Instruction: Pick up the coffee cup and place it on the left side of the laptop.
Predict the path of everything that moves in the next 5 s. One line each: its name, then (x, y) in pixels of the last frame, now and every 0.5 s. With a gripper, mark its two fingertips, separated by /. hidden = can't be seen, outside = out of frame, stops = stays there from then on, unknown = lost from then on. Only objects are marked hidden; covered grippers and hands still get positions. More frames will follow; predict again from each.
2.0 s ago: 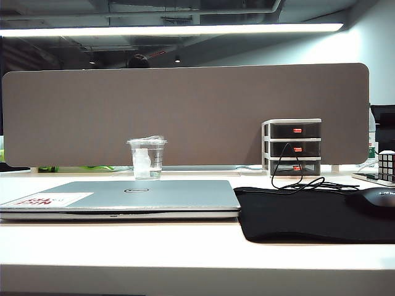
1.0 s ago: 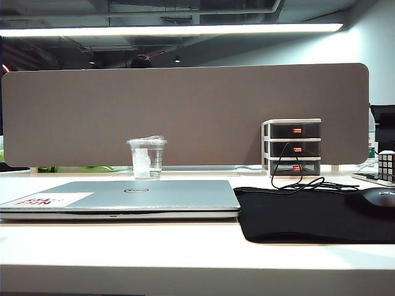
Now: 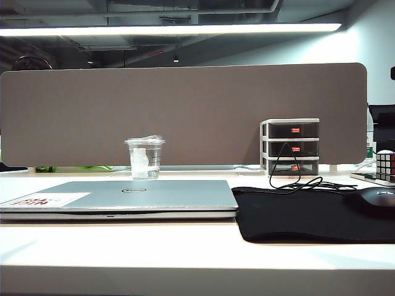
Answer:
robot's left gripper: outside outside outside outside/(22, 71) (9, 104)/(46, 101) (44, 132)/(75, 130) (86, 137)/(112, 135) (107, 149)/(128, 145) (121, 159)/(140, 154) (134, 160)/(153, 157) (136, 158)/(156, 156)

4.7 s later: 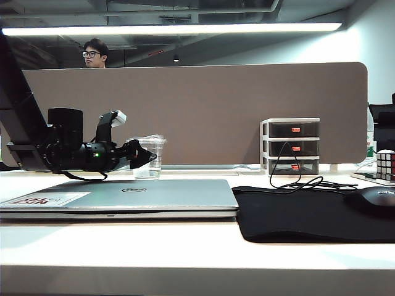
clear plastic lidded cup: (147, 158) (144, 157) (142, 157) (134, 152) (120, 146) (87, 148) (38, 155) (18, 166) (12, 168) stops
robot's left gripper: (134, 160)/(154, 157) (137, 160)/(158, 158) (136, 160)/(154, 159) (126, 155)/(145, 153) (122, 144)/(138, 139) (89, 152)/(103, 147) (29, 157)/(48, 152) (3, 172)/(28, 171) outside/(24, 176) outside/(9, 172) outside

